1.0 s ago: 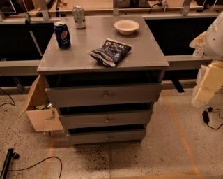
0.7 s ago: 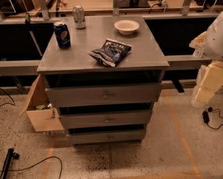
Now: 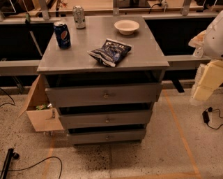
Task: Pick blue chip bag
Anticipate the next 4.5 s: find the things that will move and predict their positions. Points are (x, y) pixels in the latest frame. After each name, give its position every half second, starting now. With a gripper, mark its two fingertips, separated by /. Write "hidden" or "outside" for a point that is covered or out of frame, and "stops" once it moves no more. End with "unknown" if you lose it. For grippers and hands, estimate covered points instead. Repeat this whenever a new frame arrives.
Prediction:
blue chip bag: (111, 52) (111, 52) (111, 52) (111, 52) (111, 52) (111, 52) (111, 52) (109, 52) (103, 52) (102, 47)
robot gripper: (194, 102)/(189, 44) (164, 89)/(168, 41) (135, 76)/(145, 37) (125, 75)/(137, 40) (114, 74)/(130, 42) (105, 72)/(121, 40) (99, 70)/(114, 42) (97, 68)/(108, 46) (97, 63)/(102, 51) (99, 50)/(103, 42)

